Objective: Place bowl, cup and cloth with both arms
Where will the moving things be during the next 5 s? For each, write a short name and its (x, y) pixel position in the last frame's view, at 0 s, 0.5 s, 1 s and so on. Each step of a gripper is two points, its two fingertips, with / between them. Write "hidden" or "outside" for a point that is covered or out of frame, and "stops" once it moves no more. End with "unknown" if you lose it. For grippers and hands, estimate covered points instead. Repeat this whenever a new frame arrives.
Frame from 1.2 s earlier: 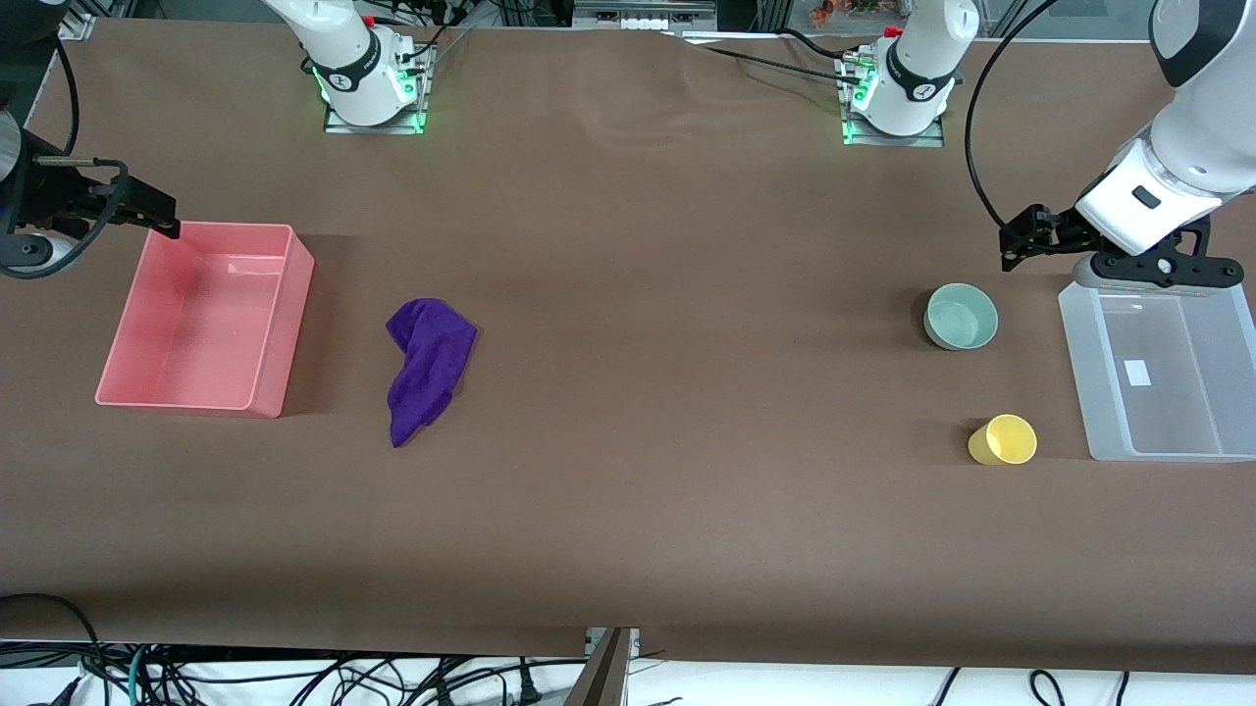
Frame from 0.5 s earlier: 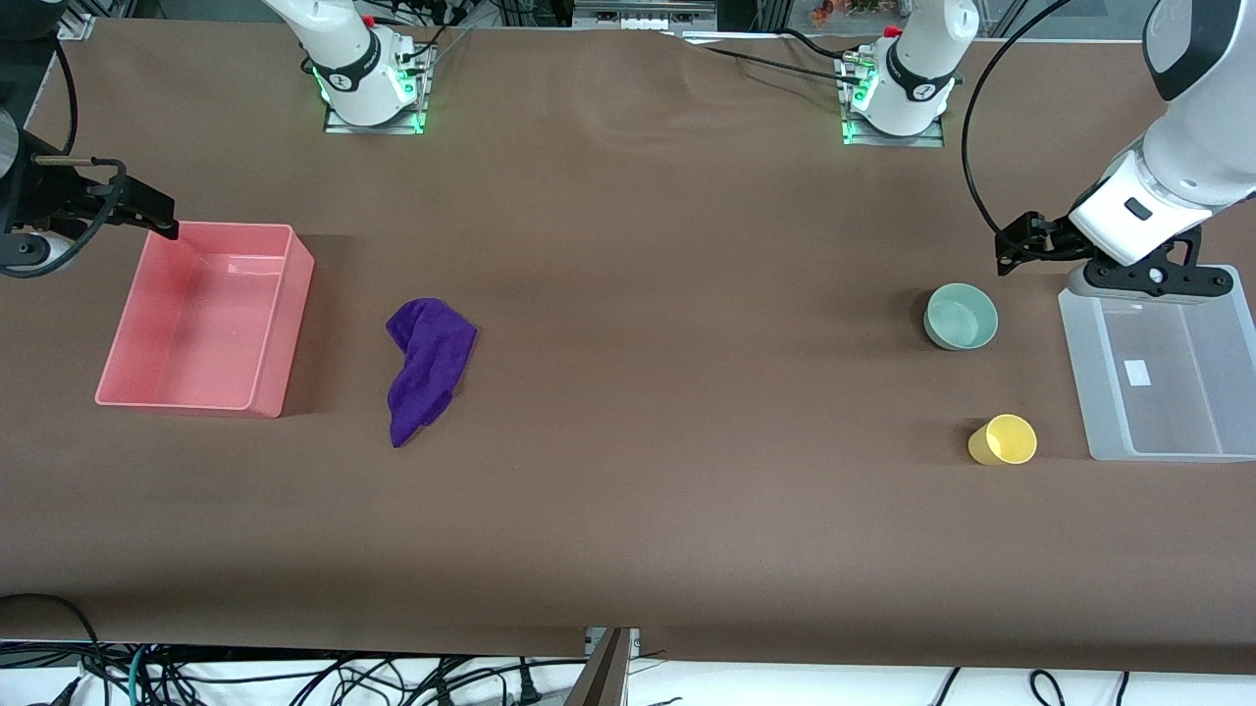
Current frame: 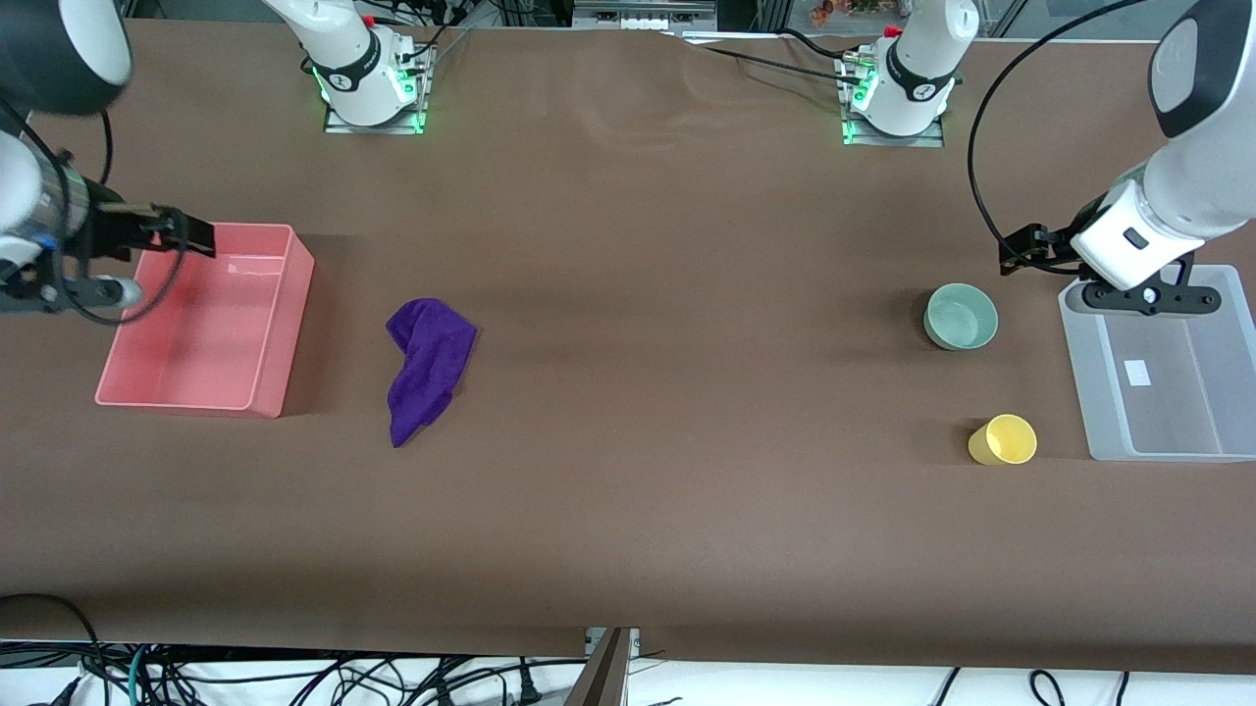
purple cloth: (428, 365) (428, 365) (428, 365) (428, 365) (420, 362) (371, 350) (235, 318) (178, 299) (196, 293) (222, 307) (228, 310)
green bowl: (960, 316) (960, 316) (960, 316) (960, 316) (998, 317) (1045, 322) (1109, 335) (1140, 344) stops
robot's left gripper: (1005, 267)/(1077, 271) (1033, 272)/(1098, 279) (995, 306)/(1050, 317) (980, 321)/(1008, 331) (996, 329)/(998, 330) (1114, 335)/(1116, 336) (1190, 331)/(1192, 332) (1171, 356)/(1190, 363) (1162, 337)/(1224, 365) (1025, 427)/(1081, 447) (1002, 434)/(1023, 441)
robot's right gripper: (129, 253)/(207, 249) (218, 314)/(284, 309) (326, 365)/(382, 367) (384, 368)/(434, 369) (404, 372)/(439, 372) (418, 366)/(423, 366) (273, 322)/(273, 322) (143, 283)/(143, 283) (206, 290)/(206, 290) (216, 303)/(231, 299) (124, 318)/(183, 296)

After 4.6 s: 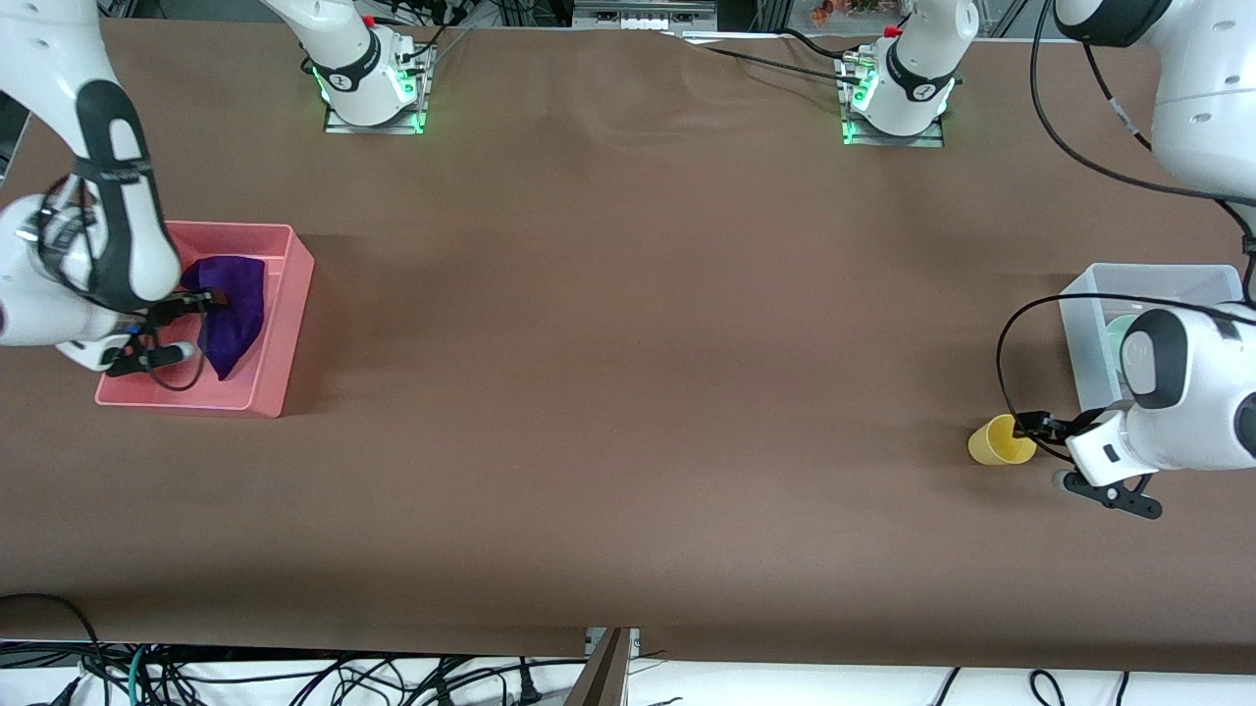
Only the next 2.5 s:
yellow cup: (1003, 439) (997, 439) (1054, 400) (1165, 350) (1158, 356) (1152, 357)
robot's left gripper: (1017, 430)/(1070, 449) (1008, 436)/(1021, 440) (1081, 402)/(1083, 402) (1213, 344)/(1215, 345) (1180, 355)/(1197, 363) (1164, 334)/(1225, 370)
robot's right gripper: (201, 306)/(224, 301) (135, 317)/(198, 298) (102, 286)/(183, 277) (62, 254)/(149, 248) (74, 256)/(159, 250) (77, 258)/(162, 252)

